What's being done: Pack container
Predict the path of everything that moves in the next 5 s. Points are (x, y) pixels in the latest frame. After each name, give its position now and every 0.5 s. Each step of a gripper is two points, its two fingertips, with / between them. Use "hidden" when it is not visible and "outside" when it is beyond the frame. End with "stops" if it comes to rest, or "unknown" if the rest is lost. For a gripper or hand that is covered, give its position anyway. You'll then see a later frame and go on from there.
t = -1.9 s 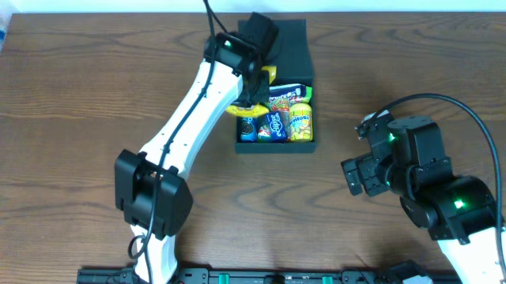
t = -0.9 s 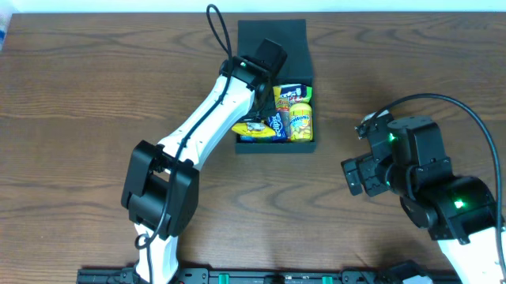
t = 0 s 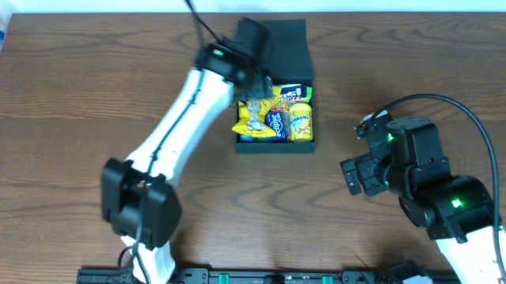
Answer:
dark green box with hinged lid: (275, 88) (275, 88) (275, 88) (275, 88) (276, 87) (281, 82) (284, 83) (280, 109) (278, 119) stops
left gripper: (270, 88)/(241, 83) (196, 14)/(171, 8) (228, 53)/(213, 37) (251, 51)/(235, 39) (263, 49)/(251, 37) (269, 45)/(258, 34) (272, 45)/(261, 33) (263, 64)/(247, 45) (243, 89)/(233, 71) (220, 121)/(219, 107) (237, 134)/(237, 121)
right gripper: (343, 166)/(350, 161) (342, 163)/(349, 158) (342, 161)/(349, 155) (342, 161)/(349, 155) (342, 163)/(349, 157) (342, 162)/(349, 156) (341, 161)/(349, 156) (341, 162)/(348, 157) (337, 160)/(345, 154) (331, 156)/(337, 149) (311, 146)/(316, 138)

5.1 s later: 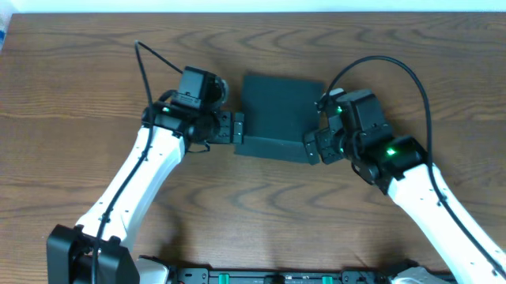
left gripper: (242, 136)/(242, 122) (237, 153)/(236, 142) (241, 162)/(238, 153) (245, 171)/(240, 164) (247, 165)/(242, 158) (249, 159)/(244, 153) (251, 158)/(247, 152) (256, 153)/(251, 147) (262, 154)/(257, 148) (256, 151)/(252, 145) (253, 150)/(248, 144)
right gripper: (307, 144)/(311, 136) (300, 138)/(304, 130) (296, 139)/(300, 131) (291, 140)/(295, 133) stops

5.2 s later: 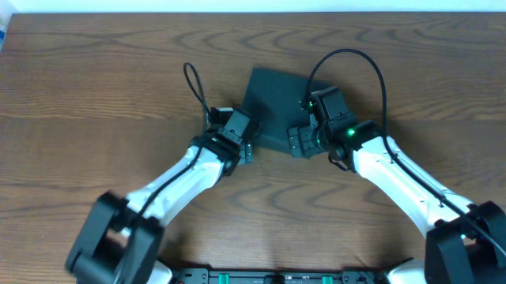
left gripper: (251, 150)/(247, 144) (240, 139)/(236, 133) (248, 144)/(244, 138) (253, 140)/(248, 135) (247, 130)/(242, 123) (242, 118)/(238, 110) (241, 109)/(238, 101) (242, 112)/(239, 105) (241, 115)/(238, 108) (240, 119)/(237, 111) (239, 114)/(236, 106)
right gripper: (290, 139)/(294, 131) (290, 139)/(294, 131) (290, 139)/(294, 131) (291, 139)/(295, 131) (295, 136)/(299, 128) (314, 130)/(318, 121) (335, 118)/(338, 108) (328, 113)/(332, 104) (327, 111)/(330, 102) stops

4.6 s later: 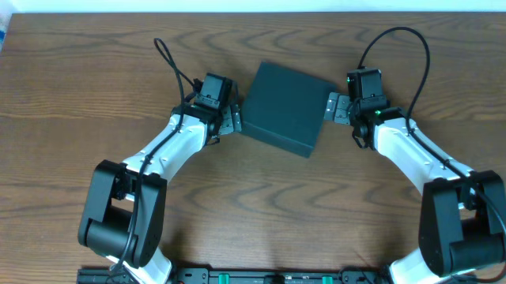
dark green box with hinged lid: (286, 109) (288, 107) (289, 106) (291, 105) (295, 105) (297, 106) (299, 107) (299, 107) (293, 107) (285, 108) (283, 108)
left gripper: (240, 119)/(237, 111) (239, 112)/(236, 104) (241, 107)/(238, 99) (247, 110)/(244, 102) (248, 113)/(245, 105) (240, 109)/(237, 101) (234, 106)/(230, 98) (233, 103)/(229, 95) (234, 104)/(230, 96) (233, 107)/(229, 99) (238, 114)/(234, 106)
right gripper: (326, 110)/(329, 100) (327, 109)/(330, 100) (327, 109)/(330, 99) (329, 106)/(332, 97) (335, 103)/(338, 94) (347, 102)/(351, 93) (355, 103)/(359, 93) (342, 107)/(345, 98) (333, 108)/(337, 98) (324, 109)/(328, 100) (323, 110)/(326, 100)

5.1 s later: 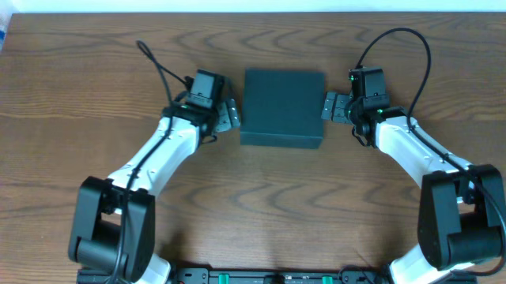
left gripper: (239, 115)/(235, 107) (247, 121)/(244, 113) (232, 125)/(228, 117) (215, 140)/(206, 134) (204, 159)/(192, 158) (197, 169)/(184, 168) (194, 173)/(181, 171) stops
right gripper: (323, 110)/(326, 100) (323, 109)/(327, 99) (336, 113)/(339, 103) (354, 143)/(360, 139) (362, 184)/(371, 190) (371, 205)/(379, 211) (375, 213)/(383, 219) (376, 204)/(384, 211) (364, 206)/(372, 212) (356, 211)/(364, 217) (356, 213)/(364, 219)

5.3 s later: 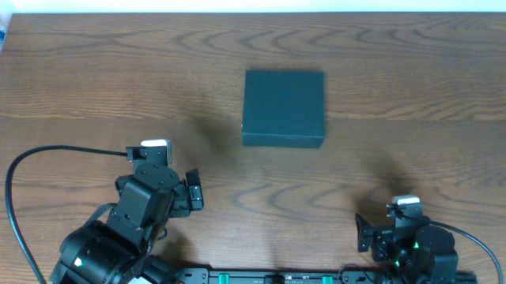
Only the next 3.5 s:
left gripper: (194, 173)/(181, 171) (194, 173)/(181, 171) (177, 187)/(167, 190) (178, 202)/(170, 206) (176, 208)/(169, 212) stops

